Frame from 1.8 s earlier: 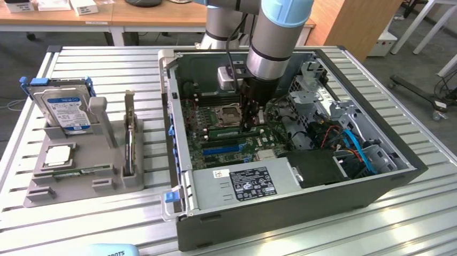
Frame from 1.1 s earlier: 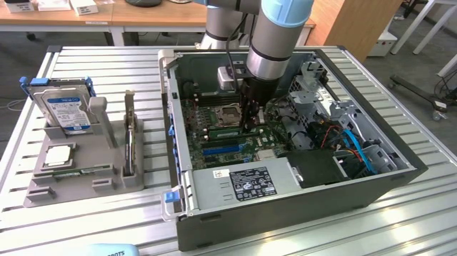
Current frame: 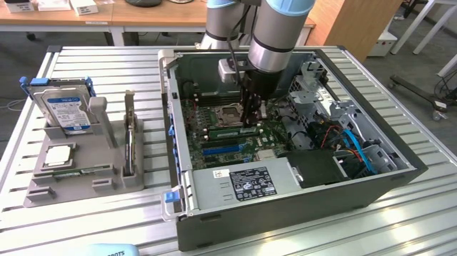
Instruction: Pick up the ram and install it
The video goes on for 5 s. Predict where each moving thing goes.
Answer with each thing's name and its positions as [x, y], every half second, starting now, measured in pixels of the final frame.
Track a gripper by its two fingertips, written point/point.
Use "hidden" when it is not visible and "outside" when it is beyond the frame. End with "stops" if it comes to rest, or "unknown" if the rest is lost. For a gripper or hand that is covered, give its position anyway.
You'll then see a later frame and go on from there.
gripper: [245, 122]/[246, 127] [246, 118]/[248, 122] [247, 114]/[249, 118] [248, 111]/[250, 116] [248, 111]/[250, 115] [248, 111]/[250, 115] [248, 111]/[250, 115] [249, 113]/[249, 113] [249, 113]/[249, 113] [250, 113]/[250, 113] [254, 113]/[254, 113]

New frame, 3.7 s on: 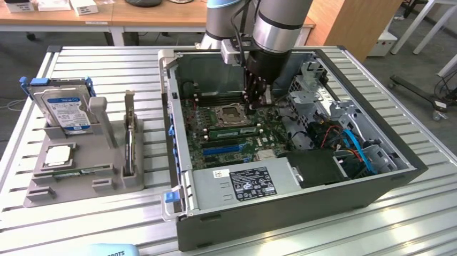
gripper: [249, 113]/[249, 113] [249, 113]/[249, 113] [251, 113]/[251, 113] [256, 112]/[256, 112] [259, 112]/[259, 112] [262, 112]/[262, 112] [262, 112]/[262, 112] [262, 112]/[262, 112] [262, 113]/[262, 113] stops

